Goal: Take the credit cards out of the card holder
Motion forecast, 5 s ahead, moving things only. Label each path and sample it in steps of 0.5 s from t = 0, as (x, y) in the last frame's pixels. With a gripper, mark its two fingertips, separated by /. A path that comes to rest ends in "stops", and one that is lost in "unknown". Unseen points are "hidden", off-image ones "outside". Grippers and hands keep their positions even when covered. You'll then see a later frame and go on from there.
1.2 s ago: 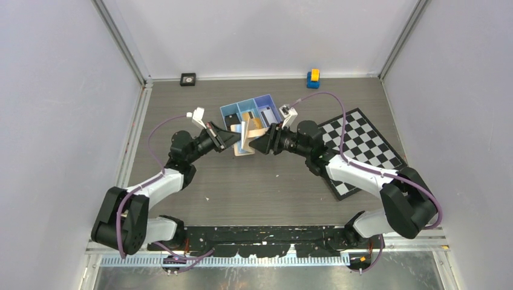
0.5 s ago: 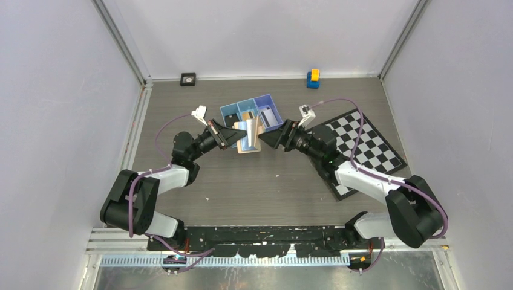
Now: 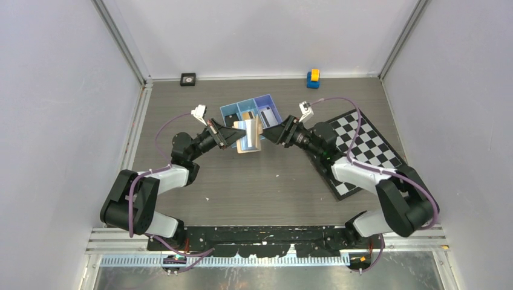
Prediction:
beige card holder: (249, 135) (250, 135) (250, 134) (253, 133) (252, 135) (245, 142) (245, 140) (248, 138) (241, 134) (237, 134) (250, 151)
robot's left gripper: (247, 131)/(247, 131) (248, 132)/(248, 131) (247, 131)/(247, 129) (245, 132)/(245, 129) (245, 133)/(247, 131) (243, 135)/(244, 135) (243, 133)/(244, 133) (244, 129)/(244, 129) (237, 126)/(237, 126) (233, 127)/(233, 126) (254, 144)/(255, 143)
robot's right gripper: (260, 132)/(266, 133) (255, 133)/(258, 134) (256, 131)/(256, 131) (260, 130)/(261, 130) (256, 134)/(257, 134) (249, 141)/(256, 141) (253, 134)/(257, 135) (250, 133)/(254, 134) (245, 140)/(248, 141) (243, 144)/(248, 144) (277, 124)/(288, 127)

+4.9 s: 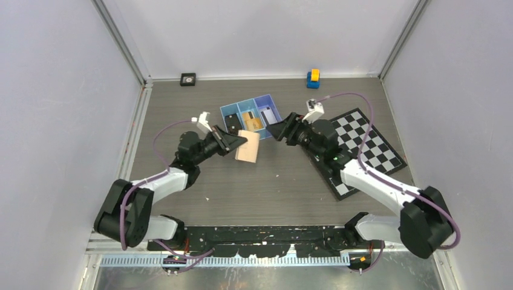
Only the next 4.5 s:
beige card holder: (248, 147) (256, 161) stops
robot's left gripper: (245, 139)/(246, 139) (255, 155)/(258, 153) (225, 138)/(243, 132) (199, 142)/(222, 140) (193, 139)/(217, 140) (181, 144)/(204, 144) (178, 143)/(201, 143) (174, 144)/(196, 143) (172, 150)/(193, 149) (175, 148)/(196, 147)
robot's right gripper: (268, 127)/(278, 129) (283, 126)/(295, 129) (294, 125)/(311, 129) (318, 128)/(340, 130) (338, 145)/(358, 148) (337, 139)/(358, 145) stops

